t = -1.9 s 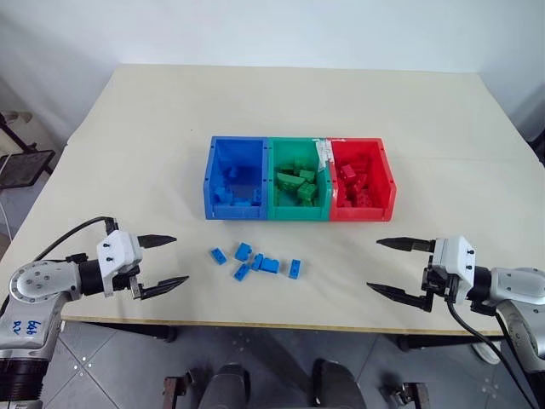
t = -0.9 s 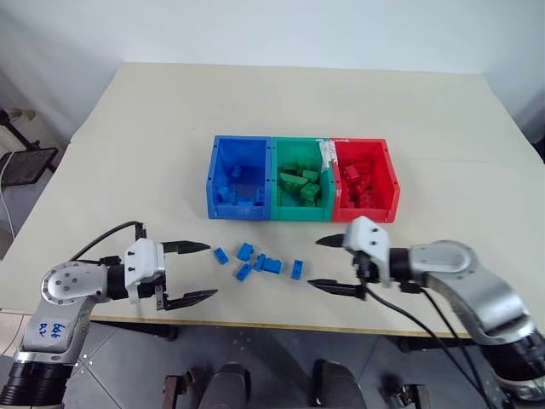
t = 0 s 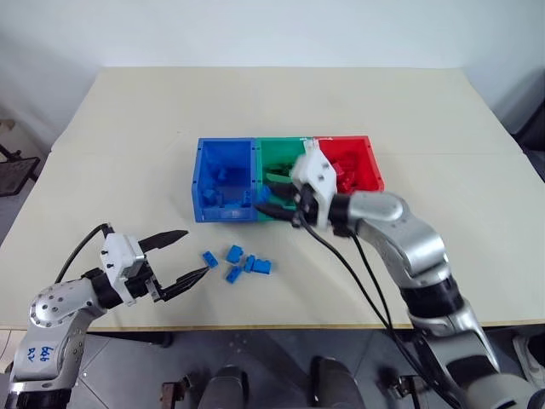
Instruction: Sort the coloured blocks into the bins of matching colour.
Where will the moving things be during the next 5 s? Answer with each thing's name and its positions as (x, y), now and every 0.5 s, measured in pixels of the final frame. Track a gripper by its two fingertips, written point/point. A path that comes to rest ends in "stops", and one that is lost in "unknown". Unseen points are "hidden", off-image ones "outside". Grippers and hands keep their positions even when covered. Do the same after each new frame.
small blue block: (263, 195) (235, 171) (226, 181) (231, 181) (235, 180) hidden hidden (234, 180) stops
wide blue block: (262, 267) (263, 267) (265, 267) (269, 266) (273, 267) (274, 236) (253, 184) stops
left gripper: (189, 232)/(210, 268) (163, 240)/(188, 270) (168, 238)/(187, 270) (248, 241)/(252, 281) (272, 251)/(274, 279) (276, 229)/(278, 244) (248, 164)/(260, 180) (169, 179)/(189, 207) (214, 228)/(218, 268) (256, 250)/(261, 289) (262, 259)/(266, 277)
right gripper: (264, 183)/(254, 206) (248, 161)/(234, 186) (307, 199)/(295, 243) (354, 237)/(342, 280) (366, 246)/(352, 288) (376, 242)/(358, 282) (391, 218)/(362, 254) (376, 212)/(352, 252) (362, 229)/(349, 272) (360, 240)/(347, 284) (359, 253)/(348, 298)

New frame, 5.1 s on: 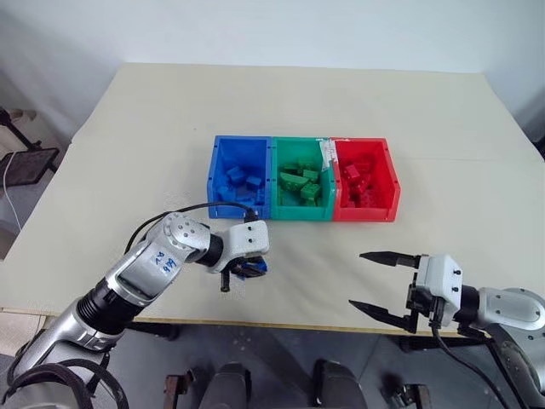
small blue block: (259, 268) (252, 200) (242, 165) (238, 192) (238, 192) (238, 192) (241, 191) (245, 192) (242, 193) (239, 193) (236, 194)
small blue block: (244, 272) (243, 271) (244, 271) (240, 272) (240, 272) (239, 272) (242, 271) (246, 274) (241, 247) (235, 212) (229, 184)
left gripper: (262, 260)/(265, 273) (258, 192)/(261, 202) (239, 149)/(247, 157) (206, 157)/(224, 177) (176, 204)/(189, 239) (244, 265)/(241, 309) (252, 256)/(250, 297) (257, 266)/(254, 293) (243, 235)/(250, 257) (226, 193)/(243, 218) (194, 167)/(218, 197)
right gripper: (359, 256)/(348, 301) (388, 237)/(367, 277) (403, 216)/(374, 251) (393, 200)/(364, 238) (365, 217)/(347, 259) (357, 241)/(346, 285) (356, 245)/(344, 289) (359, 256)/(350, 302) (366, 241)/(352, 284) (375, 220)/(354, 260) (379, 205)/(353, 245)

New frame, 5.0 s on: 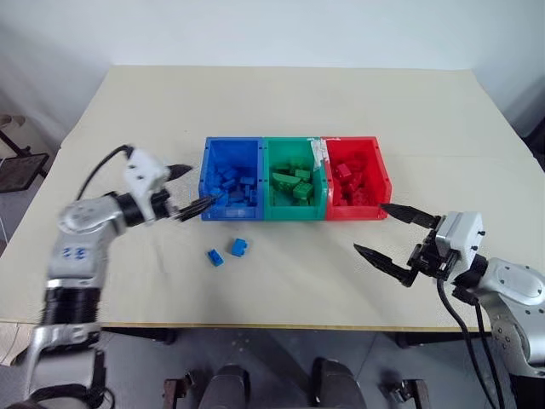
wide blue block: (238, 247) (241, 247) (243, 247) (245, 246) (245, 193) (249, 162) (252, 165) stops
small blue block: (215, 257) (218, 256) (220, 256) (222, 255) (222, 255) (221, 255) (219, 256) (218, 256) (218, 255) (218, 254) (231, 192)
left gripper: (194, 167)/(218, 197) (214, 191)/(231, 221) (234, 214)/(244, 246) (251, 239)/(254, 262) (244, 185)/(254, 204) (218, 164)/(235, 180) (155, 190)/(176, 216) (149, 213)/(166, 243) (184, 229)/(193, 253) (219, 245)/(221, 262) (230, 174)/(243, 191)
right gripper: (379, 205)/(353, 245) (373, 216)/(351, 256) (368, 227)/(348, 267) (364, 238)/(347, 277) (385, 216)/(356, 252) (383, 205)/(352, 241) (353, 214)/(334, 256) (337, 222)/(325, 266) (341, 228)/(329, 272) (346, 235)/(334, 278) (380, 214)/(354, 251)

